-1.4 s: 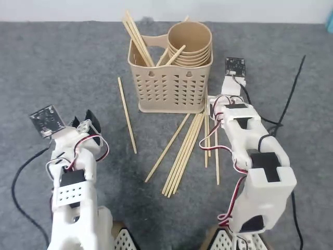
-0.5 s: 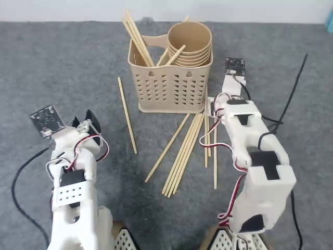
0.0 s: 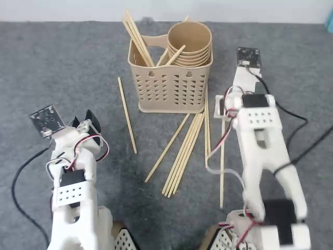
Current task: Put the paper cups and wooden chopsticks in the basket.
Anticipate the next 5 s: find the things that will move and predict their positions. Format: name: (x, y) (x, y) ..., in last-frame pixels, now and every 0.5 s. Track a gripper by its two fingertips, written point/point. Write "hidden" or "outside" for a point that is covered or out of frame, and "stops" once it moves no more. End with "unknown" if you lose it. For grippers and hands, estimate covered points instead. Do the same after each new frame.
wooden chopstick: (223, 156) (206, 120) (189, 83) (179, 61) hidden (140, 44) (138, 46) (136, 48) stops
left gripper: (75, 116)/(88, 109) (75, 116)/(88, 109) (75, 116)/(88, 109) (75, 115)/(88, 109) (74, 114)/(87, 107) (74, 114)/(87, 107) (75, 116)/(88, 109) (76, 118)/(90, 111) (80, 117)/(93, 111) (82, 116)/(95, 110) (90, 109)/(102, 104)
right gripper: (223, 121)/(226, 121) (209, 82)/(213, 81) (195, 42)/(201, 40) (169, 11)/(175, 10) (142, 0)/(153, 0) (157, 20)/(176, 20) (193, 70)/(212, 70) (229, 121)/(249, 120) (227, 138)/(244, 139) (229, 142)/(241, 144) (228, 135)/(239, 136)

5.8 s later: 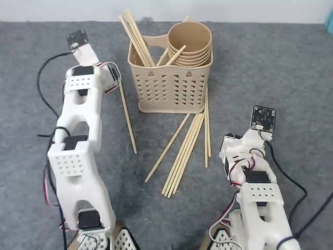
wooden chopstick: (127, 115) (127, 115) (125, 117) (118, 114) (109, 107) (102, 109) (97, 117) (91, 101) (91, 83) (114, 56) (134, 36)
left gripper: (104, 91)/(116, 86) (110, 90)/(122, 86) (114, 89)/(120, 87) (109, 83)/(111, 81) (99, 72)/(101, 71) (91, 68)/(94, 67) (85, 70)/(88, 69) (73, 43)/(78, 42) (69, 19)/(75, 18) (94, 8)/(99, 8) (112, 0)/(119, 0)

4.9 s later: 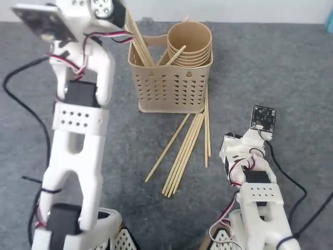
wooden chopstick: (133, 34) (135, 42) (137, 46) stops
wooden chopstick: (168, 147) (168, 147) (168, 147) (168, 147) (168, 147) (168, 147) (168, 147) (165, 146) (161, 159) (156, 172) (153, 164)
left gripper: (114, 0)/(119, 0) (103, 0)/(122, 0) (76, 10)/(106, 7) (87, 70)/(113, 66) (124, 115)/(145, 114) (145, 131)/(164, 131) (155, 139)/(171, 141) (163, 144)/(169, 146) (159, 156)/(164, 158) (156, 169)/(159, 170) (154, 160)/(157, 162)
right gripper: (228, 134)/(239, 135) (228, 134)/(239, 135) (228, 134)/(239, 135) (228, 136)/(238, 138) (229, 143)/(239, 144) (229, 149)/(239, 151) stops

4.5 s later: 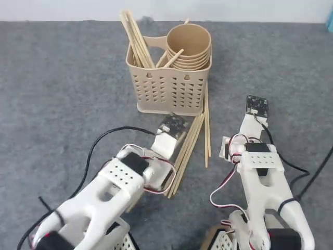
wooden chopstick: (156, 172) (153, 164) (147, 153) (130, 131) (113, 109) (112, 73) (126, 43) (141, 41) (145, 46) stops
left gripper: (156, 169)/(159, 170) (154, 160)/(157, 162) (149, 149)/(153, 150) (132, 129)/(138, 129) (116, 110)/(123, 108) (112, 75)/(119, 73) (118, 29)/(125, 28) (127, 2)/(138, 2) (112, 12)/(131, 11) (67, 30)/(79, 25) (76, 78)/(84, 75)

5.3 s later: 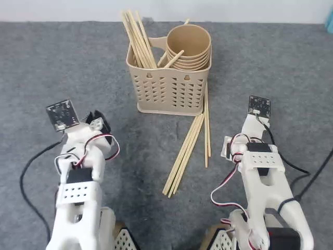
wooden chopstick: (208, 119) (208, 119) (209, 118) (210, 118) (211, 117) (214, 115) (216, 122) (218, 130) (237, 143) (229, 130) (180, 48)
right gripper: (231, 149)/(241, 151) (214, 130)/(225, 131) (213, 127)/(223, 127) (211, 124)/(221, 124) (210, 120)/(219, 120) (214, 116)/(221, 116) (216, 116)/(221, 116) (217, 116)/(221, 116) (234, 117)/(237, 117) (226, 117)/(230, 116) (178, 34)/(184, 32)

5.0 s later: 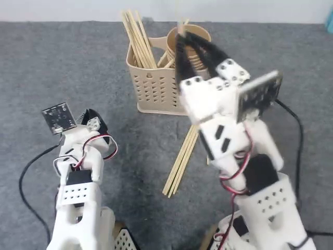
wooden chopstick: (180, 48) hidden hidden (170, 43) stops
right gripper: (178, 34)/(184, 32) (145, 0)/(151, 0) (149, 1)/(158, 0) (167, 13)/(180, 11) (202, 72)/(214, 70) (205, 116)/(215, 116) (207, 127)/(216, 127) (206, 129)/(215, 129) (206, 126)/(214, 126) (205, 124)/(212, 124) (203, 124)/(209, 124)

